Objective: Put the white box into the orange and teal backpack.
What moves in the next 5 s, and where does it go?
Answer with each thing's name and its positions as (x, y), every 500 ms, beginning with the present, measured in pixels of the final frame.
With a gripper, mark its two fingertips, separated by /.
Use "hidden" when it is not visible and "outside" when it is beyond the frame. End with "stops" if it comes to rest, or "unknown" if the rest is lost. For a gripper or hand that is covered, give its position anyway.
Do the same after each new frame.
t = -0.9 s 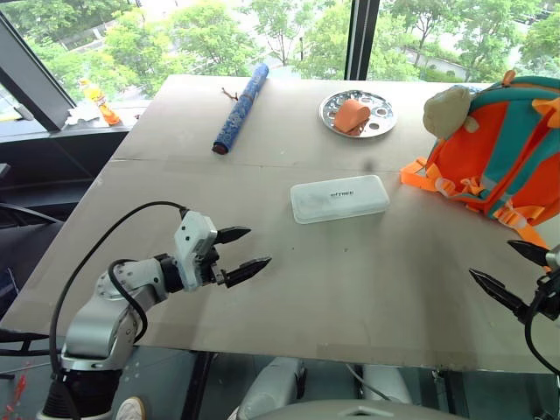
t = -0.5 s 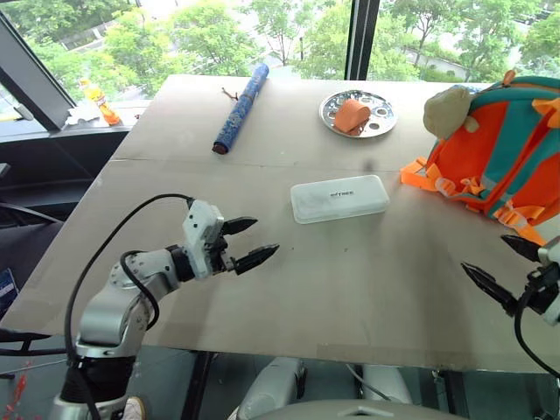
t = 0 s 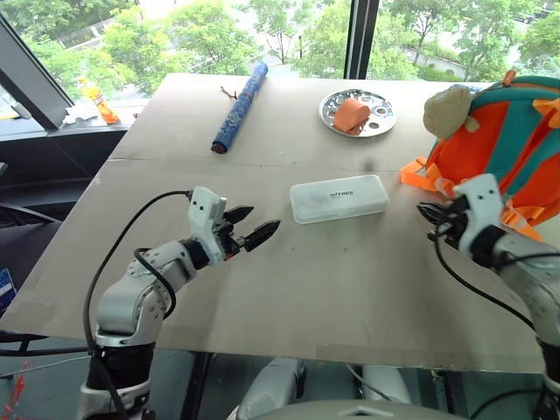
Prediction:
white plastic box: (339, 199) (337, 199) (324, 206) (314, 227) (307, 239) (302, 238) (300, 234) (295, 227) (302, 209) (278, 176) (305, 176)
orange and teal backpack: (501, 147) (501, 147) (501, 147) (501, 147) (501, 147) (501, 147) (501, 147) (501, 147) (499, 145) (487, 144) (476, 172)
beige plush keychain: (446, 112) (444, 112) (437, 110) (437, 110) (437, 110) (437, 110) (437, 110) (437, 110) (438, 108) (423, 85) (404, 143)
left gripper: (255, 207)/(281, 220) (263, 202)/(273, 200) (268, 210)/(276, 208) (240, 221)/(259, 225) (229, 235)/(247, 236) (266, 238)/(277, 239) (271, 236)/(282, 236) (272, 230)/(283, 228) (280, 216)/(291, 213) (261, 188)/(268, 182) (279, 189)/(288, 186)
right gripper: (420, 203)/(417, 207) (403, 186)/(400, 192) (377, 200)/(373, 206) (370, 222)/(366, 227) (367, 233)/(363, 237) (367, 229)/(361, 234) (405, 213)/(387, 230) (489, 199)/(451, 224) (492, 147)/(466, 161) (443, 131)/(425, 133) (448, 176)/(432, 181)

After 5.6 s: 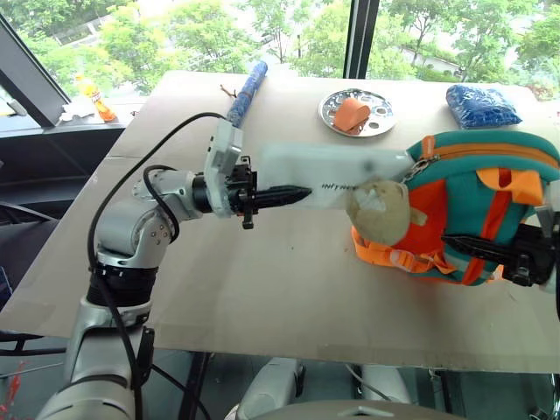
white plastic box: (336, 177) (399, 179) hidden hidden hidden hidden hidden hidden hidden hidden hidden
orange and teal backpack: (464, 207) (457, 201) (450, 199) (425, 196) (413, 182) (411, 181) (402, 170) (413, 173) (439, 128) (448, 136) (483, 156)
beige plush keychain: (380, 212) (378, 222) (386, 219) (362, 207) (354, 180) (361, 170) (322, 204) (320, 227) (331, 190) (335, 210) (375, 182)
left gripper: (302, 189)/(312, 191) (372, 196)/(378, 206) (433, 179)/(439, 192) (354, 157)/(364, 181) (327, 167)/(337, 191) (352, 186)/(363, 192) (312, 214)/(319, 219) (309, 235)/(316, 241) (315, 202)/(324, 205) (321, 215)/(328, 220) (366, 194)/(374, 198)
right gripper: (455, 229)/(441, 238) (434, 222)/(420, 228) (418, 224)/(404, 230) (423, 214)/(410, 220) (409, 189)/(397, 192) (409, 186)/(396, 189) (431, 146)/(425, 151) (456, 138)/(450, 145) (492, 94)/(487, 102) (505, 108)/(500, 115) (537, 142)/(530, 150)

